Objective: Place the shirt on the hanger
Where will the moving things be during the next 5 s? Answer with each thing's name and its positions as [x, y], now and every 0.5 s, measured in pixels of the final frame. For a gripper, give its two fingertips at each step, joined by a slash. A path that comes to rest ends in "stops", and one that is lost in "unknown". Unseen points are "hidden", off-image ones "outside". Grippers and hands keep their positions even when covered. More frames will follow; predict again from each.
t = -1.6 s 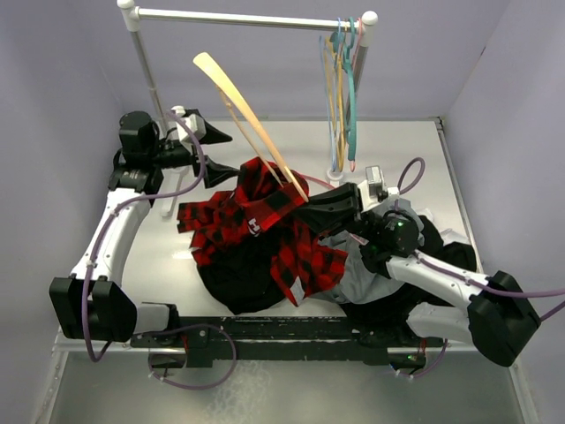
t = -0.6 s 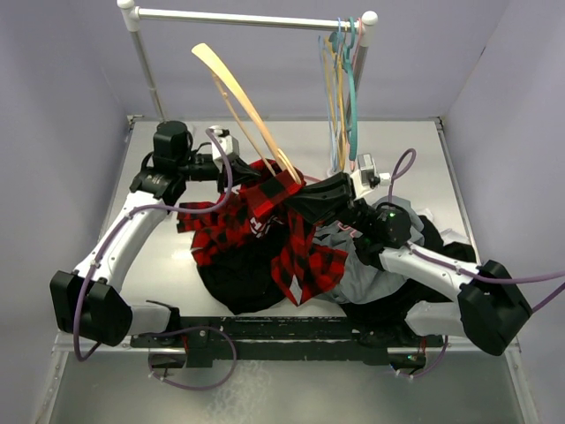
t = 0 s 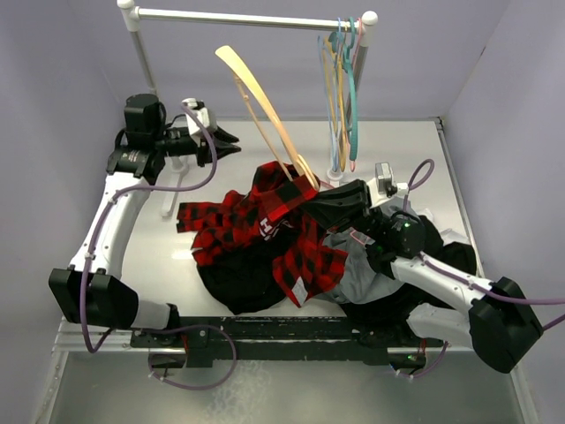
red and black plaid shirt: [268, 230] [268, 230] [267, 230] [266, 224] [265, 227] [265, 238] [266, 241] stops
beige hanger: [279, 146] [277, 146] [275, 147] [273, 153] [269, 181] [264, 225] [262, 239] [261, 243] [260, 236] [262, 240] [265, 254]
robot's left gripper: [240, 140]/[241, 147] [265, 159]/[267, 192] [281, 176]/[281, 176] [245, 148]/[245, 148] [231, 147]/[231, 147] [206, 142]/[206, 143] [217, 143]/[219, 174] [262, 159]/[254, 188] [283, 166]/[273, 192] [286, 167]/[276, 192] [271, 158]/[263, 185]
robot's right gripper: [298, 198]/[298, 196] [297, 197]/[297, 195] [294, 195]/[294, 192] [296, 194]/[296, 192] [296, 223]/[296, 220] [304, 258]/[303, 255] [303, 267]/[302, 264] [304, 270]/[303, 267] [303, 269]/[301, 267] [304, 272]/[302, 270] [311, 281]/[310, 279]

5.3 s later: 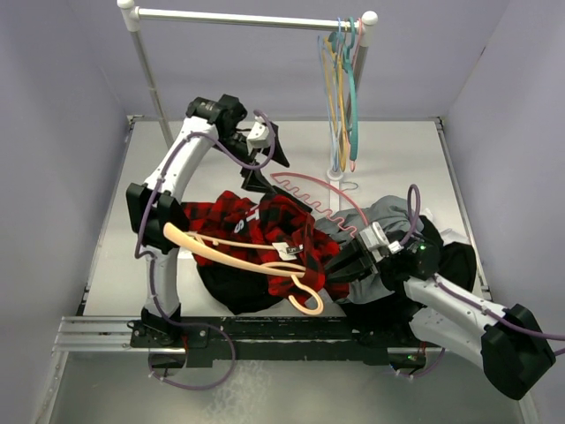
red and black plaid shirt: [268, 243] [268, 243] [267, 243] [267, 243] [267, 243] [267, 240] [266, 236] [264, 230] [265, 228] [273, 239] [272, 242]
beige hanger: [264, 261] [263, 261] [260, 261] [260, 260] [259, 260] [261, 250] [266, 232] [264, 215] [268, 195] [274, 198] [267, 218]
robot's left gripper: [289, 166]/[278, 193] [289, 171]/[279, 196] [285, 168]/[275, 194] [288, 178]/[278, 201] [287, 189]/[281, 202] [283, 199]/[283, 199] [264, 171]/[264, 171] [240, 139]/[240, 139] [218, 128]/[218, 128] [184, 109]/[184, 109] [205, 125]/[207, 129]
robot's right gripper: [312, 282]/[310, 279] [311, 281]/[310, 278] [309, 279]/[308, 276] [309, 279]/[307, 276] [307, 277]/[306, 274] [307, 278]/[306, 275] [309, 269]/[308, 266] [303, 250]/[302, 247] [300, 230]/[300, 227] [303, 232]/[304, 230] [304, 250]/[304, 247]

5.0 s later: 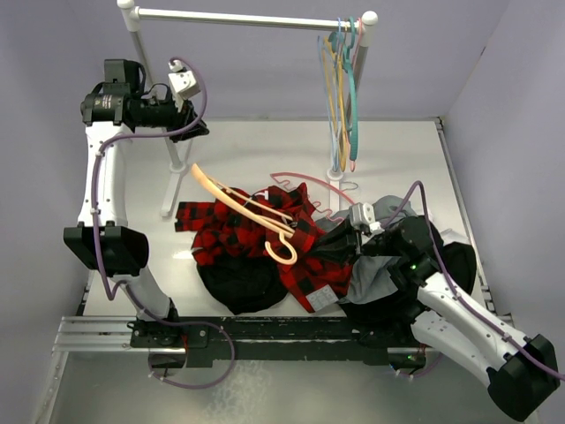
beige hanger: [267, 219] [272, 209] [273, 204] [273, 204] [272, 205] [270, 212] [269, 210] [269, 208] [268, 204] [274, 205] [277, 224]
robot's left gripper: [207, 125]/[209, 130] [217, 129]/[221, 140] [219, 147]/[221, 165] [237, 155]/[230, 181] [246, 181]/[243, 186] [248, 183]/[245, 189] [251, 178]/[248, 184] [253, 173]/[250, 178] [256, 178]/[254, 183] [263, 183]/[262, 187] [278, 147]/[275, 183]
robot's right gripper: [304, 250]/[304, 247] [301, 242]/[302, 240] [300, 237]/[301, 235] [300, 239]/[300, 237] [295, 236]/[295, 234] [287, 244]/[287, 242] [283, 243]/[283, 241] [282, 238]/[283, 236] [278, 223]/[280, 217] [285, 219]/[287, 213] [303, 232]/[306, 227]

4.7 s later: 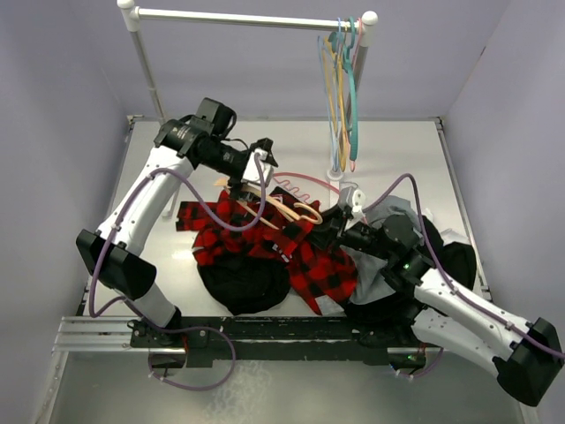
red and black plaid shirt: [275, 246] [273, 248] [272, 249] [274, 251] [277, 253] [279, 253] [279, 252] [278, 244] [276, 242] [288, 237] [298, 233]
beige hanger: [278, 215] [276, 233] [273, 246] [270, 246] [271, 244] [273, 243] [274, 243] [281, 236] [285, 233] [297, 229] [309, 232]
robot's left gripper: [278, 168]/[266, 201] [249, 106]/[254, 138] [245, 134]/[250, 161] [252, 176]/[240, 210] [255, 212]/[249, 217] [255, 214]/[246, 221] [253, 217]/[244, 223] [246, 218]/[246, 218] [247, 215]/[246, 215] [250, 220]/[250, 220] [261, 231]/[261, 231]
robot's right gripper: [294, 228]/[296, 222] [308, 255]/[309, 250] [301, 267]/[301, 267] [297, 265]/[297, 265] [303, 255]/[303, 254] [302, 253]/[302, 253] [302, 253]/[302, 252] [297, 262]/[297, 262] [297, 248]/[297, 248] [330, 234]/[330, 234] [356, 236]/[356, 236]

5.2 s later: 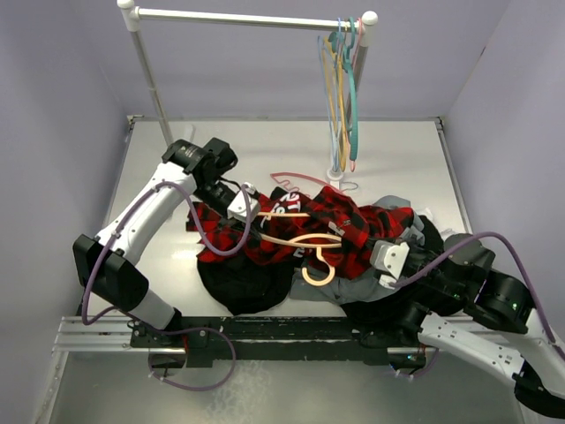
red and black plaid shirt: [300, 231] [298, 235] [297, 236] [295, 235] [294, 237] [295, 239] [298, 242] [304, 246] [305, 246] [300, 245] [299, 245]
beige hanger: [312, 234] [316, 238] [318, 240] [318, 240] [317, 243] [318, 250] [319, 257] [319, 268] [317, 265] stops
robot's left gripper: [264, 238]/[263, 238] [268, 246]/[268, 246] [269, 244]/[268, 244] [270, 244]/[270, 245] [270, 245]/[270, 245] [269, 247]/[269, 247] [276, 249]/[275, 249] [276, 263]/[276, 264] [298, 247]/[280, 267] [311, 190]/[293, 225] [324, 201]/[309, 224]
robot's right gripper: [359, 237]/[359, 237] [344, 254]/[344, 254] [347, 276]/[347, 243] [354, 251]/[360, 225] [337, 250]/[339, 238] [330, 254]/[330, 252] [344, 259]/[344, 257] [339, 279]/[339, 277] [337, 276]/[337, 274] stops

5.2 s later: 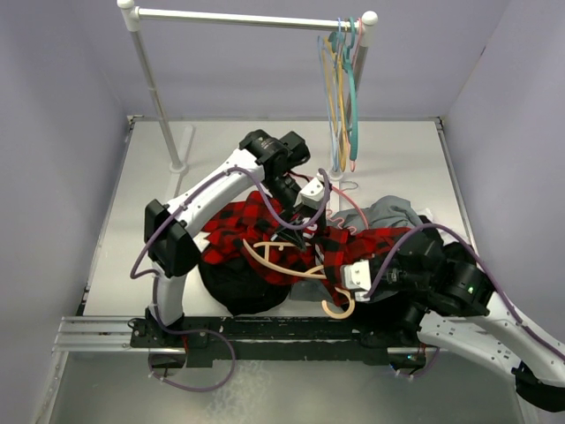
red and black plaid shirt: [298, 245] [298, 245] [298, 245] [297, 239] [293, 233] [286, 235] [284, 237] [284, 238] [284, 238] [283, 238] [279, 236]
beige hanger: [314, 267] [314, 268] [315, 268] [304, 255] [287, 238] [276, 254] [270, 265] [270, 267] [270, 268] [268, 260] [262, 242]
robot's left gripper: [326, 229]/[307, 250] [334, 229]/[313, 251] [325, 247]/[325, 247] [282, 221]/[282, 221] [244, 204]/[244, 204] [194, 195]/[194, 196] [257, 205]/[244, 237] [277, 198]/[262, 232] [287, 218]/[268, 244] [289, 246]/[287, 247] [261, 226]/[261, 226]
robot's right gripper: [336, 276]/[336, 274] [336, 277]/[335, 275] [337, 277]/[337, 275] [325, 256]/[325, 254] [314, 241]/[313, 239] [302, 261]/[302, 259] [295, 267]/[294, 265] [295, 269]/[295, 267] [295, 269]/[294, 267] [294, 267]/[294, 266] [282, 249]/[282, 247]

